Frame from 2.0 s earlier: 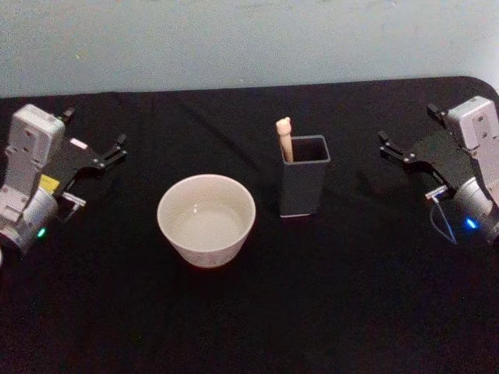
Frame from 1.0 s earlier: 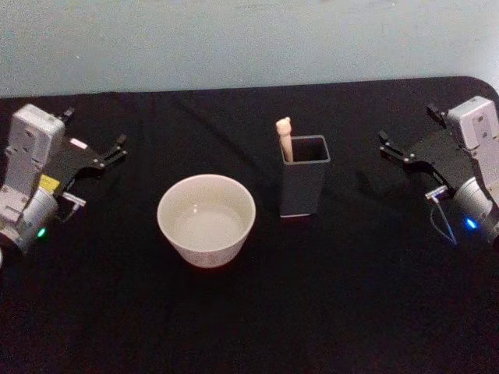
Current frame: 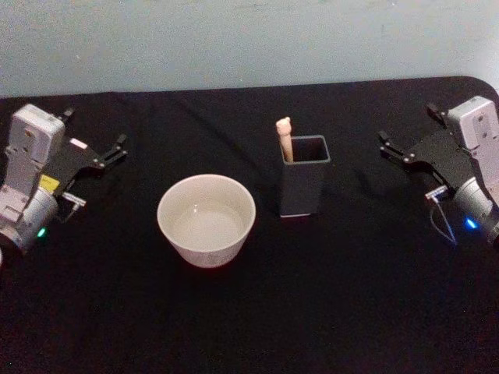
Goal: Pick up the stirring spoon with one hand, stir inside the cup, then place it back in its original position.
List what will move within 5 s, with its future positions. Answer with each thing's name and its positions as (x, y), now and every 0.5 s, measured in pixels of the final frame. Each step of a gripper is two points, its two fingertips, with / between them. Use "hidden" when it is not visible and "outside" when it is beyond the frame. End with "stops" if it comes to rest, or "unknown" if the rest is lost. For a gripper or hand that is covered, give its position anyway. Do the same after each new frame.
robot's right gripper: (384, 131)/(430, 106) (383, 129)/(429, 104) (367, 111)/(413, 87) (332, 128)/(372, 99) (299, 160)/(334, 125) (277, 149)/(311, 117) (269, 142)/(303, 111) (268, 142)/(303, 111) (272, 138)/(299, 114) (281, 131)/(291, 121) (283, 130)/(291, 123)

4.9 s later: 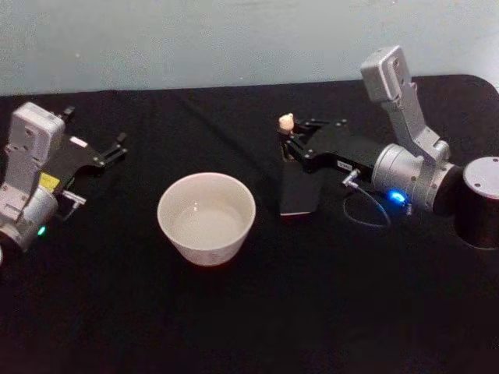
metal spoon with bear handle: (291, 160) (291, 154) (297, 127) (300, 107) (287, 99) (254, 111) (221, 150) (209, 180) (210, 191) (212, 193) (224, 194)
robot's right gripper: (283, 130)/(291, 123) (285, 121)/(293, 114) (297, 85)/(306, 78) (304, 60)/(314, 52) (293, 52)/(302, 44) (254, 69)/(263, 60) (216, 114)/(224, 104) (206, 147)/(213, 137) (205, 163)/(212, 153) (206, 164)/(213, 155) (217, 164)/(224, 155)

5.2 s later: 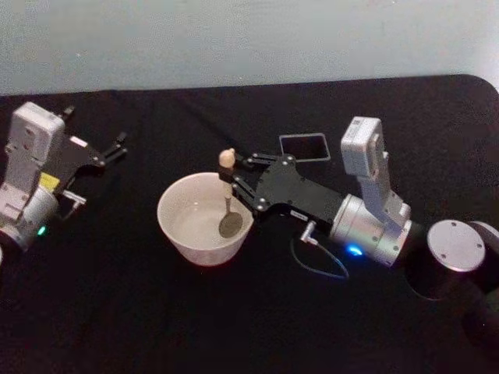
metal spoon with bear handle: (228, 194) (221, 204) (213, 214) (203, 212) (210, 204) (222, 196) (225, 195) (215, 204) (205, 213) (207, 200) (208, 186)
robot's right gripper: (224, 167)/(231, 157) (226, 177)/(233, 166) (209, 191)/(215, 180) (195, 188)/(201, 177) (196, 170)/(203, 160) (214, 160)/(221, 151) (227, 169)/(234, 160) (215, 186)/(222, 176) (197, 190)/(204, 179) (184, 177)/(191, 167) (189, 158)/(197, 149)

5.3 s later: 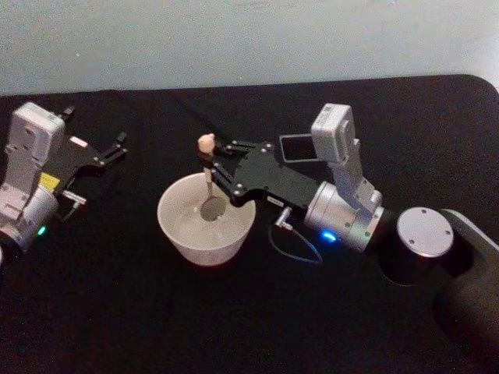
metal spoon with bear handle: (209, 178) (207, 189) (205, 199) (203, 210) (210, 193) (217, 177) (231, 156) (258, 124) (286, 92) (297, 98) (303, 114)
robot's right gripper: (203, 153)/(210, 144) (220, 160)/(228, 151) (212, 179)/(219, 169) (195, 182)/(201, 172) (198, 161)/(206, 151) (213, 151)/(221, 142) (214, 125)/(222, 116) (236, 81)/(245, 72) (283, 50)/(293, 42) (308, 57)/(318, 49) (311, 78)/(321, 71)

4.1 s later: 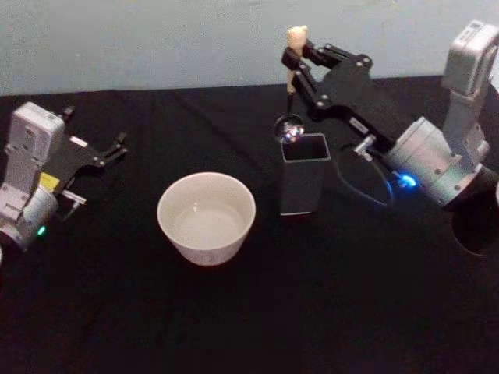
metal spoon with bear handle: (292, 86) (298, 101) (305, 117) (302, 139) (297, 161) (296, 166) (293, 165) stops
robot's right gripper: (292, 49)/(302, 41) (309, 62)/(319, 54) (310, 83)/(320, 77) (304, 107)/(313, 101) (297, 129)/(306, 123) (296, 135)/(304, 129) (291, 136)/(307, 125) (281, 142)/(316, 118) (284, 122)/(325, 95) (361, 93)/(409, 79) (360, 114)/(407, 101)

